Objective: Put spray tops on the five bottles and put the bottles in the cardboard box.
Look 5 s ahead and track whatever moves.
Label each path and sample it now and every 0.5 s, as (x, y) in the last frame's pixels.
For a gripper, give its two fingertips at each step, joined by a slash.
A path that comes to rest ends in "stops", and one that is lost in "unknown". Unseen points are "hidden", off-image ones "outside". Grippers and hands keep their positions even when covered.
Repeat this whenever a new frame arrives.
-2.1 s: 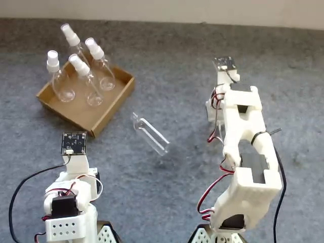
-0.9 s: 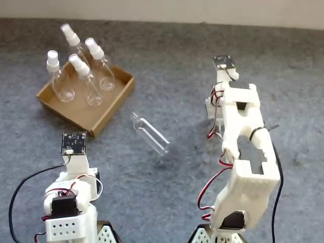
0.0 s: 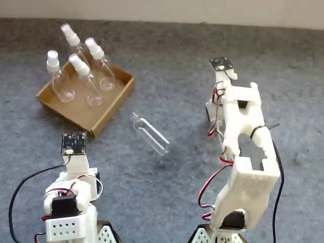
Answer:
white spray top with dip tube: (221, 114) (233, 99) (244, 118) (234, 130) (225, 141) (217, 150) (216, 148) (215, 147) stops
left gripper: (84, 178)/(90, 178) (84, 178)/(90, 178) (84, 178)/(90, 178) (83, 176)/(88, 176) (81, 175)/(87, 175) (84, 171)/(91, 171) (105, 158)/(114, 161) (126, 145)/(137, 150) (133, 140)/(154, 141) (132, 141)/(168, 133) (131, 141)/(174, 131)
right gripper: (216, 107)/(225, 105) (229, 90)/(238, 89) (237, 105)/(249, 103) (229, 117)/(241, 117) (222, 130)/(232, 131) (215, 139)/(226, 141) (214, 137)/(225, 139) (212, 134)/(224, 137) stops

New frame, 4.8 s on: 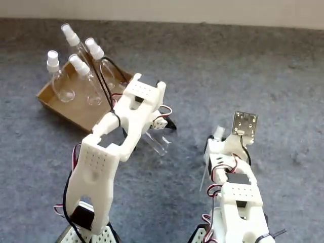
clear plastic bottle: (151, 135) (151, 135) (143, 138) (142, 120) (138, 111) (131, 137) (139, 145) (152, 149) (145, 147) (146, 146) (147, 143)
white spray top with dip tube: (213, 149) (213, 149) (213, 149) (213, 149) (212, 148) (207, 137) (199, 103) (194, 77) (194, 67) (182, 71) (178, 73)
left gripper: (131, 141)/(177, 129) (132, 141)/(170, 135) (132, 140)/(156, 144) (130, 122)/(155, 128) (126, 113)/(152, 122) (119, 134)/(144, 145) (132, 129)/(158, 141) (148, 134)/(174, 147) (140, 134)/(167, 147) (141, 133)/(168, 146) (140, 131)/(169, 144)
right gripper: (211, 136)/(222, 139) (211, 136)/(222, 139) (211, 136)/(222, 139) (211, 136)/(222, 139) (210, 135)/(221, 138) (205, 124)/(216, 126) (197, 89)/(209, 92) (191, 64)/(204, 66) (191, 53)/(205, 56) (178, 57)/(193, 59) (173, 60)/(187, 62)

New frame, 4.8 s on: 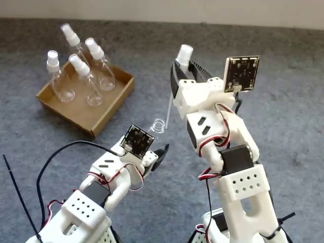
clear plastic bottle: (147, 143) (147, 143) (147, 142) (148, 139) (148, 140) (149, 143) (150, 143) (150, 137) (150, 131) (148, 129) (145, 126)
white spray top with dip tube: (180, 74) (175, 71) (172, 77) (172, 90) (173, 86) (176, 70) (176, 60) (172, 78) (168, 96) (161, 107) (157, 104)
left gripper: (140, 131)/(169, 144) (140, 131)/(169, 144) (140, 129)/(169, 142) (140, 127)/(169, 138) (140, 128)/(169, 139) (141, 130)/(170, 142) (143, 130)/(171, 142) (142, 126)/(170, 136) (142, 123)/(169, 131) (140, 121)/(167, 130) (135, 118)/(162, 128)
right gripper: (175, 61)/(189, 63) (170, 58)/(184, 60) (166, 64)/(180, 65) (166, 76)/(179, 77) (168, 72)/(181, 74) (171, 56)/(185, 58) (172, 47)/(187, 48) (169, 65)/(183, 66) (166, 83)/(178, 85) (158, 99)/(172, 99) (160, 123)/(175, 117)

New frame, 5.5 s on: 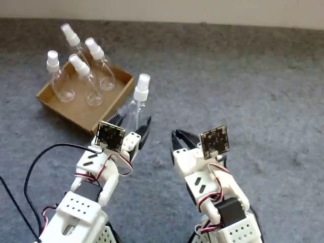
clear plastic bottle: (131, 121) (129, 110) (133, 101) (137, 92) (144, 84) (161, 87) (164, 95) (159, 102) (153, 108) (144, 109) (135, 110)
white spray top with dip tube: (140, 96) (136, 82) (139, 72) (141, 62) (147, 55) (166, 58) (170, 66) (164, 73) (157, 80) (142, 83) (127, 85)
left gripper: (122, 112)/(151, 116) (117, 102)/(150, 105) (121, 94)/(153, 96) (124, 86)/(156, 86) (130, 79)/(163, 79) (148, 82)/(180, 83) (152, 90)/(183, 92) (147, 97)/(178, 99) (141, 103)/(174, 106) (130, 104)/(163, 104) (119, 104)/(152, 102)
right gripper: (173, 131)/(177, 131) (163, 131)/(166, 131) (160, 132)/(164, 132) (158, 134)/(162, 133) (156, 135)/(160, 134) stops

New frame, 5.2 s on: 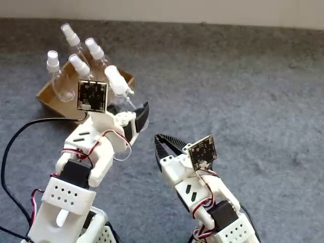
clear plastic bottle: (132, 110) (114, 111) (96, 112) (85, 112) (85, 112) (83, 104) (82, 90) (85, 94) (88, 102) (90, 104) (91, 107)
white spray top with dip tube: (121, 87) (104, 89) (86, 92) (76, 94) (76, 94) (74, 84) (72, 68) (76, 73) (80, 83) (83, 87) (84, 92)
left gripper: (114, 104)/(148, 102) (97, 104)/(128, 100) (79, 105)/(108, 99) (68, 105)/(96, 98) (69, 105)/(96, 98) (67, 99)/(95, 93) (66, 90)/(94, 86) (70, 94)/(96, 90) (74, 100)/(99, 95) (76, 103)/(101, 98) (78, 105)/(103, 100)

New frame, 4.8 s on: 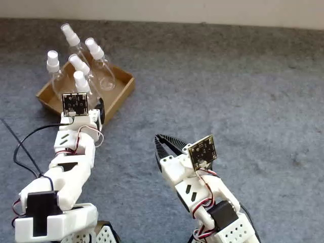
white spray top with dip tube: (84, 88) (85, 97) stops
left gripper: (77, 103)/(101, 98) (79, 108)/(105, 104) (79, 108)/(105, 104) (79, 108)/(116, 107) (78, 110)/(118, 109) (65, 110)/(104, 109) (69, 122)/(95, 122) (72, 134)/(88, 134) (77, 145)/(86, 144) (83, 153)/(88, 154) (86, 158)/(91, 159)

